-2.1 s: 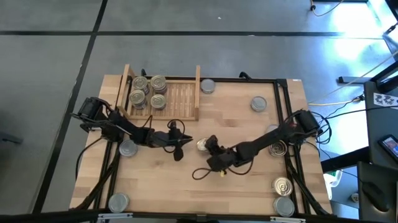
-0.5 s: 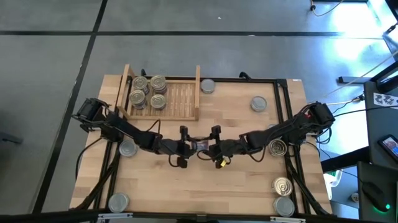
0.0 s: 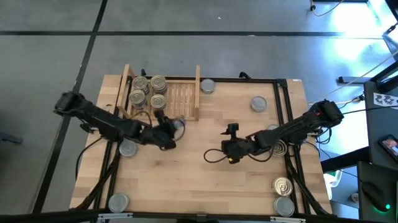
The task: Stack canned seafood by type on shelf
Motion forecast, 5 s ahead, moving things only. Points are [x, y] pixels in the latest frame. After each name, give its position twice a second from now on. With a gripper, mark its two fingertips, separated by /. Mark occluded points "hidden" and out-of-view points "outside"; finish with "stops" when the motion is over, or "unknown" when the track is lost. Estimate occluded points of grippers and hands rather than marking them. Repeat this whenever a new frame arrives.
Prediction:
pink-labelled seafood can: [177, 123] [158, 95] [160, 90] [158, 90] [158, 93] [159, 96] [159, 100] [163, 103] [167, 106] stops
robot's left gripper: [177, 119]/[179, 126] [155, 97]/[159, 103] [155, 94]/[160, 101] [156, 95]/[161, 103] [154, 91]/[158, 97] [157, 96]/[161, 104] [161, 96]/[165, 106] [162, 100]/[167, 110] [164, 105]/[169, 116] [168, 106]/[172, 116] [168, 109]/[173, 118]

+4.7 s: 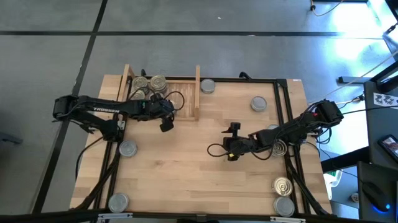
robot's left gripper: [169, 105]/[174, 116] [169, 107]/[174, 116] [173, 100]/[179, 108] [175, 90]/[182, 98] [168, 107]/[173, 116] [171, 96]/[176, 105] [172, 103]/[176, 113] [174, 97]/[179, 107] [171, 95]/[178, 101] [172, 98]/[180, 104] [172, 98]/[180, 104]
robot's right gripper: [221, 145]/[222, 133] [219, 146]/[220, 134] [219, 146]/[219, 134] [218, 146]/[219, 134] [219, 146]/[219, 134] [219, 146]/[219, 134] [219, 146]/[219, 134] [218, 146]/[219, 134] [217, 147]/[218, 135] [209, 141]/[211, 129] [196, 119]/[201, 108]

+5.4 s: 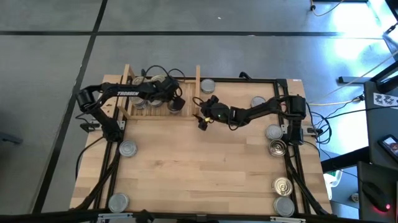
pull-tab can stack: [138, 99] [138, 99] [138, 99] [138, 99] [138, 99] [138, 99] [138, 99] [138, 99] [139, 101] [140, 104] [140, 107]
robot's left gripper: [173, 95]/[181, 100] [171, 93]/[179, 97] [173, 101]/[181, 106] [171, 103]/[178, 108] [173, 118]/[179, 125] [172, 111]/[179, 120] [170, 98]/[178, 105] [168, 95]/[176, 100] [168, 102]/[175, 107] [166, 106]/[173, 113] [167, 112]/[174, 119]

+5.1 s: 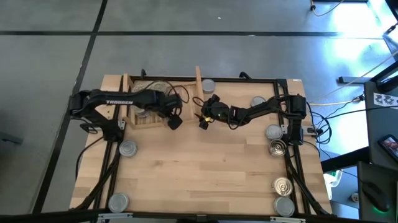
pink-labelled seafood can: hidden hidden hidden hidden [172, 152] [182, 157] [192, 162] [197, 162] [199, 160] stops
robot's left gripper: [168, 114]/[175, 122] [173, 129]/[179, 138] [167, 142]/[172, 154] [151, 133]/[157, 142] [179, 148]/[181, 159] [200, 149]/[201, 161] [180, 159]/[183, 171] [181, 160]/[185, 171] [185, 157]/[188, 168] [188, 157]/[190, 169] [191, 157]/[193, 169]
robot's right gripper: [195, 111]/[200, 101] [195, 111]/[200, 101] [203, 127]/[205, 115] [203, 143]/[204, 130] [210, 150]/[209, 138] [217, 155]/[215, 142] [199, 169]/[196, 156] [201, 164]/[200, 161] [206, 162]/[206, 161] [206, 158]/[206, 158] [209, 161]/[209, 157]

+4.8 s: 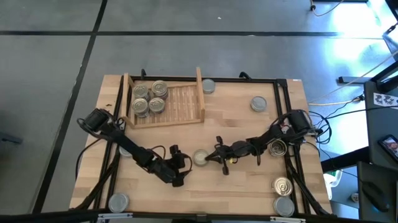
pink-labelled seafood can: [201, 158] [201, 158] [201, 158] [199, 158] [198, 158] [199, 153] [203, 146] [203, 144] [196, 145] stops
robot's left gripper: [190, 158]/[192, 170] [192, 155]/[194, 167] [192, 153]/[194, 164] [194, 153]/[195, 165] [195, 155]/[196, 166] [195, 148]/[196, 160] [200, 142]/[197, 151] [205, 145]/[202, 153] [203, 144]/[202, 154] [187, 144]/[189, 156] [190, 141]/[190, 152]
robot's right gripper: [206, 160]/[206, 159] [215, 157]/[215, 145] [209, 161]/[209, 148] [204, 165]/[203, 152] [203, 165]/[202, 152] [204, 156]/[202, 144] [207, 143]/[202, 137] [207, 141]/[202, 136] [207, 144]/[203, 136] [206, 151]/[205, 138] [202, 152]/[201, 140]

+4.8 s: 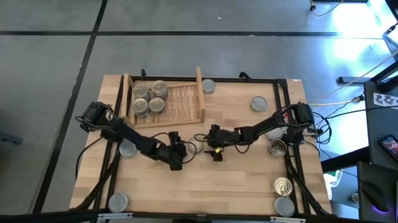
pink-labelled seafood can: [195, 146] [197, 146] [201, 153] [202, 153] [203, 154] [204, 150] [207, 139] [208, 133] [205, 128] stops
robot's left gripper: [187, 142]/[188, 153] [192, 141]/[193, 152] [195, 151]/[199, 161] [194, 157]/[199, 164] [192, 152]/[198, 159] [198, 148]/[203, 155] [199, 141]/[205, 146] [199, 135]/[205, 140] [202, 132]/[208, 137] [200, 131]/[206, 137] [194, 139]/[199, 149]
robot's right gripper: [204, 152]/[203, 140] [202, 152]/[201, 140] [205, 160]/[205, 148] [206, 164]/[208, 157] [206, 161]/[210, 154] [208, 159]/[211, 153] [208, 150]/[213, 146] [208, 145]/[212, 142] [207, 145]/[210, 142] [211, 146]/[215, 142] [209, 129]/[216, 118]

